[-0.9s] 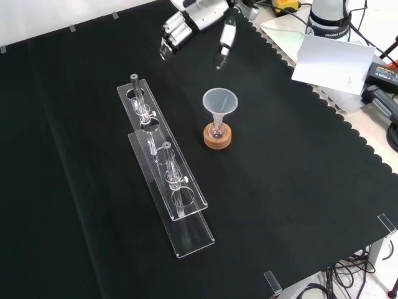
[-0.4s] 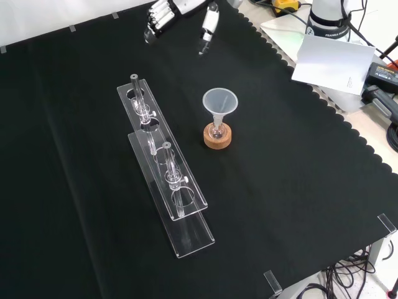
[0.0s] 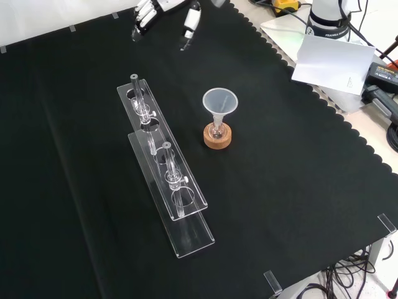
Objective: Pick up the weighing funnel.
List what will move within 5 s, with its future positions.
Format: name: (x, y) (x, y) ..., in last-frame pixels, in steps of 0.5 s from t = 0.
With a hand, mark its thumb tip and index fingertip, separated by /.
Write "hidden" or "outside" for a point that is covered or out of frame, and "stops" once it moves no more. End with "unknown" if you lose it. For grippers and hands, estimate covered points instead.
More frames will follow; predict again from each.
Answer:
white and black robot hand: (182, 50)/(135, 40) (161, 60)/(118, 55) (151, 76)/(110, 72) (143, 90)/(105, 88) (148, 95)/(110, 93) (151, 97)/(114, 97) (153, 100)/(116, 101) (151, 103)/(116, 105) (151, 105)/(117, 106) stops

